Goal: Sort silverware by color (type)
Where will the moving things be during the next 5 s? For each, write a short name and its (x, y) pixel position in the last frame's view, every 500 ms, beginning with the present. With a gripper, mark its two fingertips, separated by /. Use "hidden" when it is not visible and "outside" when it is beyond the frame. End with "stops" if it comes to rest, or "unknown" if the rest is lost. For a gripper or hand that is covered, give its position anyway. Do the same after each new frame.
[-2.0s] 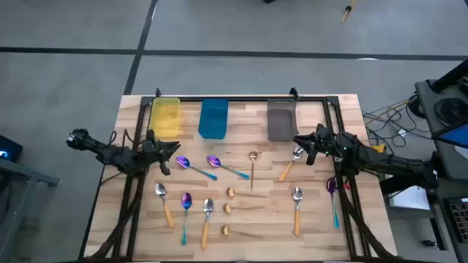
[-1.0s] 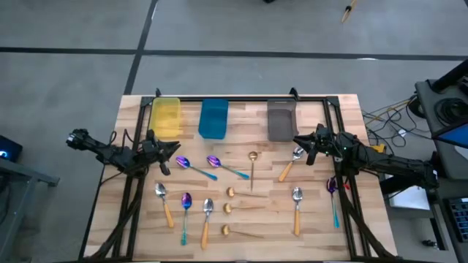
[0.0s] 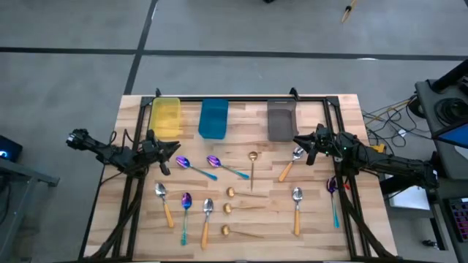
robot's left gripper: (180, 143)/(180, 144) (180, 143)/(180, 144) (180, 143)/(180, 144) (178, 140)/(178, 141) (175, 137)/(175, 138) (168, 132)/(168, 133) (177, 135)/(177, 137) (182, 131)/(183, 133) stops
robot's right gripper: (292, 142)/(293, 140) (292, 142)/(293, 140) (292, 142)/(293, 140) (292, 140)/(293, 139) (289, 139)/(289, 138) (285, 135)/(287, 134) (281, 141)/(282, 140) (277, 157)/(279, 157) (286, 170)/(288, 170) (284, 171)/(287, 171) (286, 166)/(291, 166)

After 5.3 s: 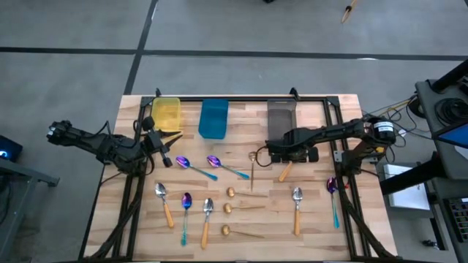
robot's right gripper: (289, 160)/(295, 160) (290, 161)/(296, 161) (289, 162)/(294, 163) (291, 163)/(292, 163) (289, 163)/(289, 163) (287, 160)/(287, 160) (281, 156)/(281, 156) (287, 163)/(287, 163) (285, 166)/(290, 162) (282, 165)/(288, 161) (283, 162)/(283, 162)

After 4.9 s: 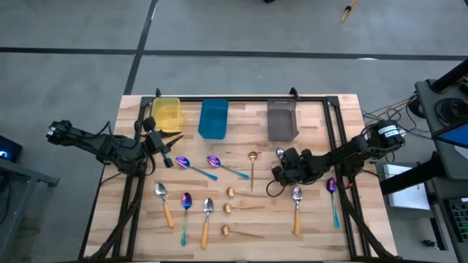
silver spoon with wooden handle: (287, 167) (274, 159) (261, 152) (247, 145) (243, 149) (239, 153) (238, 153) (232, 171) (223, 182) stops
robot's left gripper: (183, 133)/(183, 135) (183, 131)/(184, 133) (195, 144)/(196, 146) (211, 155)/(211, 157) (220, 150)/(222, 156) (235, 154)/(237, 164) (239, 160)/(239, 161) (237, 179)/(237, 180) (222, 195)/(221, 195) (225, 191)/(224, 192) (225, 191)/(224, 192)
robot's right gripper: (284, 162)/(284, 162) (273, 158)/(274, 158) (256, 155)/(256, 155) (243, 143)/(243, 142) (236, 149)/(236, 149) (235, 154)/(235, 154) (234, 154)/(234, 154) (236, 169)/(236, 163) (236, 184)/(232, 173) (219, 192)/(215, 181) (216, 190)/(215, 188)

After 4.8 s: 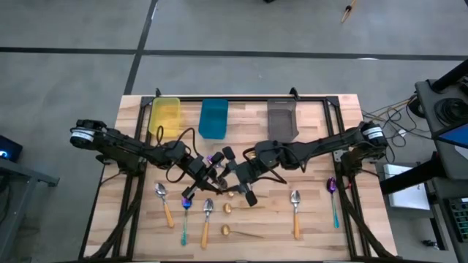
silver spoon with wooden handle: (219, 183) (220, 180) (226, 162) (232, 144) hidden hidden (279, 164) (279, 164) (279, 164) (278, 164) (269, 160)
robot's left gripper: (225, 192)/(224, 192) (229, 183)/(225, 189) (225, 160)/(221, 170) (219, 153)/(216, 162) (217, 135)/(218, 143) (211, 129)/(213, 137) stops
robot's right gripper: (216, 191)/(213, 184) (215, 186)/(215, 184) (221, 157)/(221, 156) (224, 147)/(225, 146) (270, 150)/(271, 149) (285, 156)/(285, 155) (276, 161)/(279, 159) (274, 163)/(279, 160) (273, 164)/(279, 161) (276, 161)/(277, 160) (267, 159)/(268, 159)

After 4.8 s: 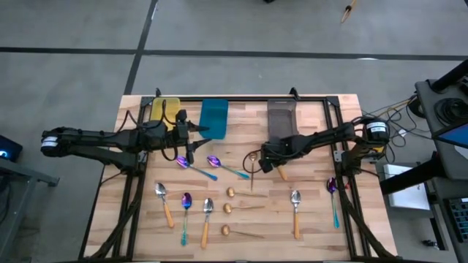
silver spoon with wooden handle: (276, 163) (257, 156) (249, 133) (270, 123) (279, 119) (281, 120) stops
robot's left gripper: (210, 129)/(212, 138) (210, 129)/(212, 138) (210, 129)/(212, 138) (210, 130)/(211, 138) (210, 130)/(211, 138) (210, 130)/(211, 138) (210, 130)/(211, 138) (210, 130)/(211, 139) (208, 146)/(211, 152) (206, 171)/(209, 177) (194, 205)/(198, 208)
robot's right gripper: (273, 160)/(274, 160) (253, 153)/(254, 153) (248, 130)/(249, 130) (270, 119)/(271, 119) (282, 118)/(283, 118) (283, 120)/(283, 120) (282, 121)/(284, 120) (282, 119)/(285, 118) (264, 115)/(266, 113) (251, 129)/(252, 126) (251, 131)/(252, 128)

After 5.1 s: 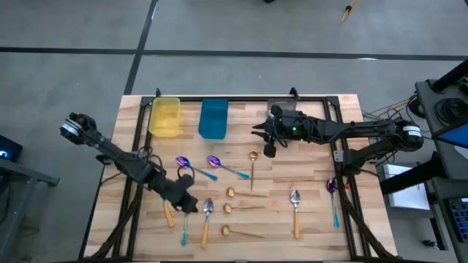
iridescent purple and teal spoon: (186, 218) (186, 218) (186, 218) (186, 218) (186, 218) (186, 218) (182, 217) (183, 216) (195, 194) (199, 141) (203, 120)
robot's left gripper: (192, 209)/(197, 211) (180, 210)/(186, 214) (184, 213)/(191, 217) (180, 210)/(187, 213) (182, 214)/(189, 217) (180, 218)/(187, 221) (182, 217)/(182, 218) (183, 217)/(183, 217) (196, 192)/(196, 192) (198, 140)/(198, 140) (199, 112)/(199, 112)
robot's right gripper: (252, 131)/(252, 128) (252, 131)/(252, 128) (252, 131)/(252, 128) (252, 131)/(252, 128) (252, 131)/(252, 128) (252, 131)/(252, 128) (252, 131)/(252, 128) (252, 131)/(252, 128) (252, 131)/(252, 128) (254, 134)/(255, 131) (263, 137)/(264, 134)

